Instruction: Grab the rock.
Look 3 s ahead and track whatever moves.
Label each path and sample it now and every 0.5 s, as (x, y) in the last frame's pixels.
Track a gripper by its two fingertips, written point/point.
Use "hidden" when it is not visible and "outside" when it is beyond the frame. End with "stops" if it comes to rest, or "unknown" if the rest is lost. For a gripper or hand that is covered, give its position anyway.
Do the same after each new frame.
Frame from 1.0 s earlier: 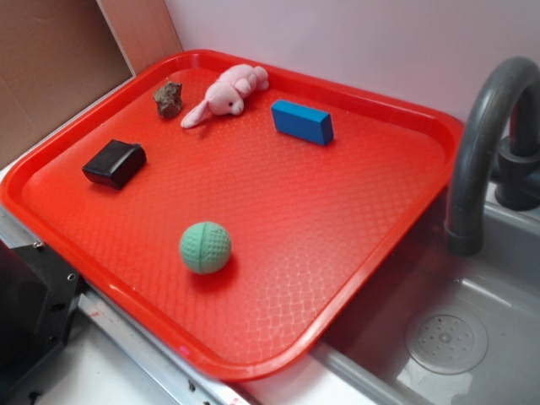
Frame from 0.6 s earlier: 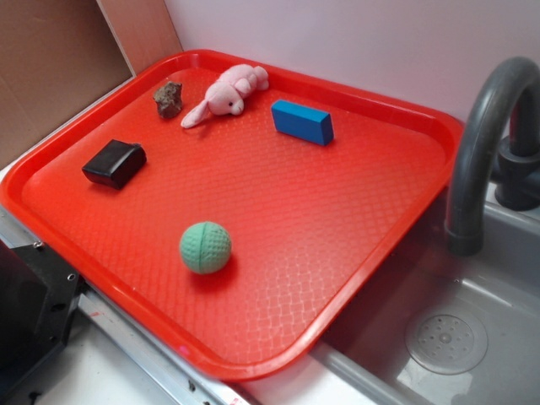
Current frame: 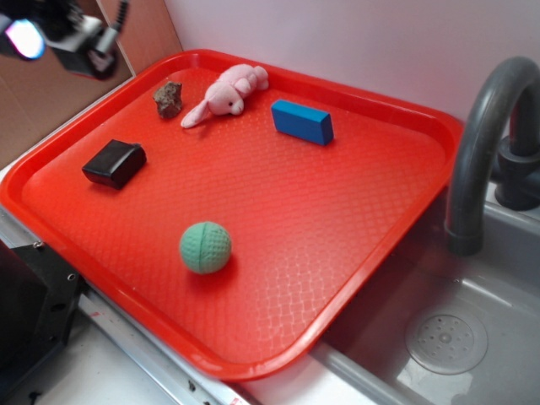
brown rock: (168, 100) (168, 100) (168, 100) (172, 99) (168, 104) (151, 103) (132, 71)
robot's right gripper: (36, 54)/(96, 62) (79, 75)/(138, 75) (116, 91)/(170, 89) (149, 105)/(196, 102) (169, 106)/(205, 104) (143, 115)/(182, 113) (107, 44)/(149, 32)

